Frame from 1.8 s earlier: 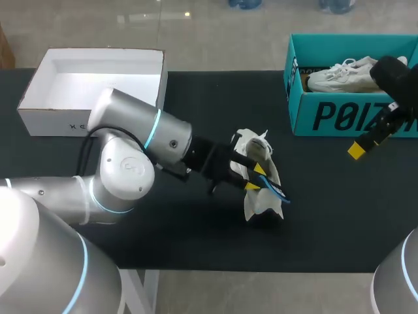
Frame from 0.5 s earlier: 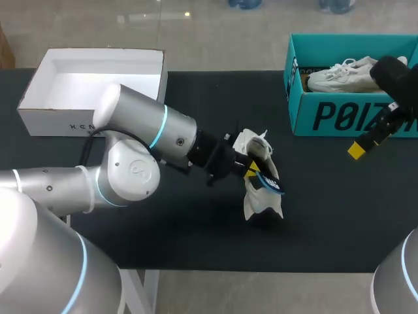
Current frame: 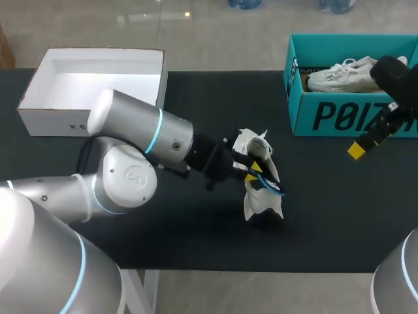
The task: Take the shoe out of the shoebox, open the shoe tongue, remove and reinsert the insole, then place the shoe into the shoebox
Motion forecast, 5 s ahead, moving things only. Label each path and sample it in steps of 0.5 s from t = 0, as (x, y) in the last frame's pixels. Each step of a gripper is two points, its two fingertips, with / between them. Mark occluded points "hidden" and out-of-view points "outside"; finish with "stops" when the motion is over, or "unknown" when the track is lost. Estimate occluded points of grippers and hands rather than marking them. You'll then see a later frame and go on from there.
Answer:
left gripper: (258, 179)/(263, 172) (261, 181)/(265, 177) (261, 184)/(265, 178) (261, 186)/(266, 178) (261, 188)/(266, 178) (261, 178)/(265, 174) (260, 182)/(266, 174) (253, 189)/(269, 170) (245, 192)/(271, 162) (244, 192)/(275, 166) (252, 186)/(268, 172)

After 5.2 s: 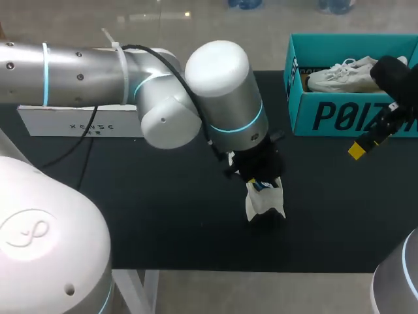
left gripper: (255, 183)/(266, 174) (258, 184)/(263, 179) (259, 184)/(264, 180) (264, 184)/(268, 180) (265, 186)/(269, 183) (265, 188)/(269, 184) (265, 188)/(269, 184) (265, 189)/(270, 185) (268, 177)/(272, 174) (264, 173)/(272, 169) (252, 176)/(278, 164)

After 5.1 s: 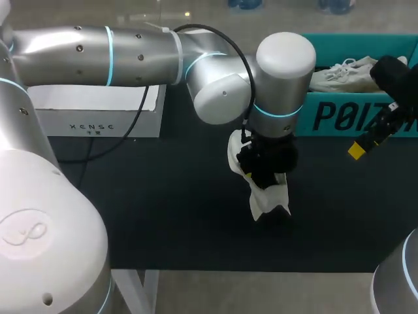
left gripper: (249, 177)/(280, 164) (246, 169)/(278, 154) (244, 148)/(274, 133) (250, 147)/(269, 137) (253, 158)/(258, 154) (233, 164)/(261, 143) (229, 171)/(257, 148) (230, 183)/(250, 153) (234, 190)/(243, 156) (241, 199)/(249, 164) (250, 208)/(257, 172)

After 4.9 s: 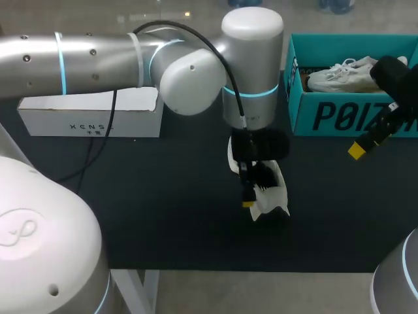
white sneaker with black heel: (259, 177) (259, 177) (259, 177) (259, 177) (259, 177) (259, 177) (259, 177) (258, 175) (257, 173) (255, 164) (237, 131)
left gripper: (248, 207)/(255, 171) (261, 211)/(262, 176) (275, 216)/(268, 181) (284, 219)/(272, 185) (284, 220)/(272, 185) (284, 220)/(271, 185) (284, 218)/(270, 183) (281, 211)/(272, 188) (278, 204)/(273, 193) (270, 193)/(267, 187) (239, 155)/(240, 149)
right gripper: (352, 156)/(371, 146) (352, 156)/(371, 146) (352, 156)/(371, 146) (354, 156)/(373, 146) (359, 158)/(379, 147) (364, 159)/(384, 148) stops

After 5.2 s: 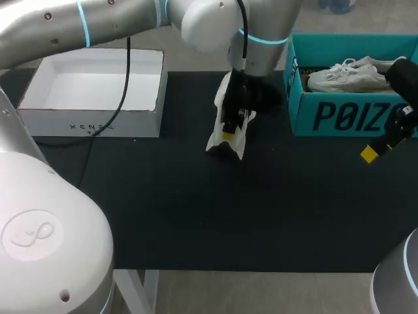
white sneaker with black heel: (231, 118) (224, 111) (217, 94) (210, 71) (190, 50) (185, 48) (184, 45) (166, 27) (142, 32) (133, 35) (124, 37)
black and blue insole: hidden hidden hidden hidden hidden hidden hidden (166, 31) (142, 36) (133, 39) hidden
left gripper: (227, 139)/(229, 133) (220, 131)/(222, 126) (213, 113)/(215, 108) (204, 89)/(206, 84) (176, 67)/(179, 62) (165, 63)/(169, 58) (163, 60)/(167, 55) (122, 35)/(131, 26) (85, 31)/(94, 26) (74, 32)/(83, 27) (65, 30)/(74, 26)

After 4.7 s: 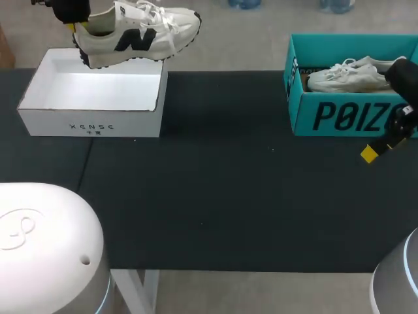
white sneaker with black heel: (133, 35) (119, 39) (104, 44) (91, 48) (88, 50) (84, 52) (81, 54) (79, 57) (76, 59) (80, 64) (86, 76)
left gripper: (74, 32)/(82, 27) (60, 28)/(68, 26) (45, 25)/(53, 24) (33, 22)/(41, 23) (29, 26)/(37, 27) (25, 30)/(33, 30) (21, 33)/(29, 33) (19, 36)/(26, 36) (17, 39)/(24, 38) (21, 44)/(29, 43) (30, 57)/(37, 56)

